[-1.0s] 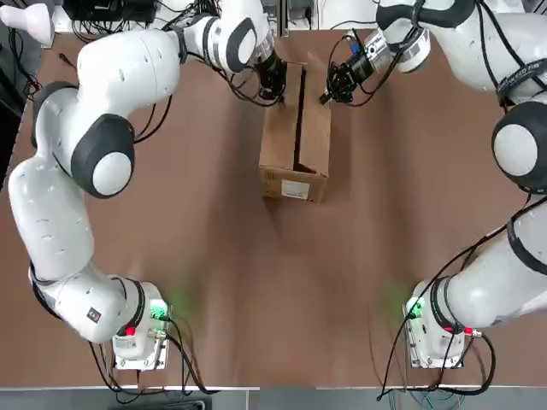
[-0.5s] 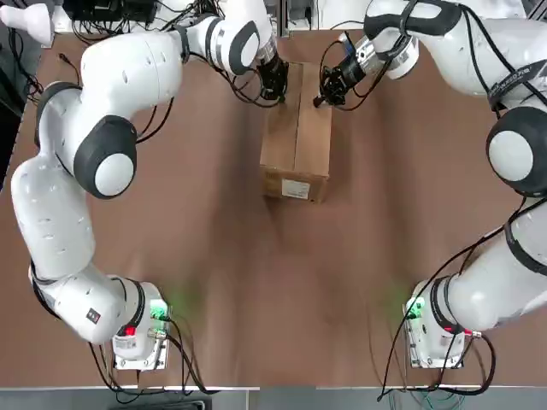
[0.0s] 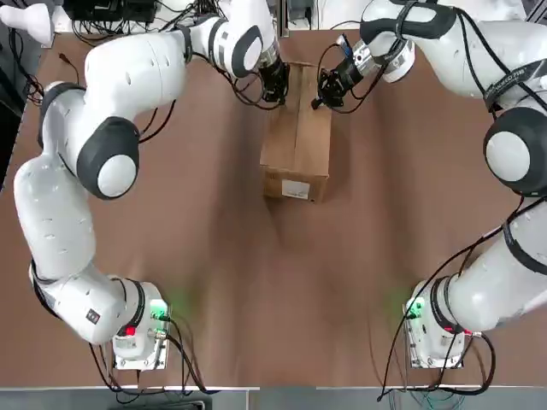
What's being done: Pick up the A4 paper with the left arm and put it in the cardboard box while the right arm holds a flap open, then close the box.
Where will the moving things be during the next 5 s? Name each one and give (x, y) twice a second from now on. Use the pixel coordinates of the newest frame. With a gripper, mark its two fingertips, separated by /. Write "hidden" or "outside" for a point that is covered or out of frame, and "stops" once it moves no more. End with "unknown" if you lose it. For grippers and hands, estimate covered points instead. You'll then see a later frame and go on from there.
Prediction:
left gripper: (281, 105)/(285, 100) (279, 100)/(284, 91) (276, 95)/(284, 82) (273, 90)/(284, 73) (233, 53)/(244, 37) outside outside outside outside outside outside
right gripper: (312, 104)/(315, 108) (312, 104)/(314, 108) (311, 104)/(313, 108) (311, 103)/(313, 108) (310, 101)/(313, 106) (311, 96)/(316, 102) (327, 79)/(333, 87) (362, 53)/(376, 65) (400, 31)/(424, 41) outside outside

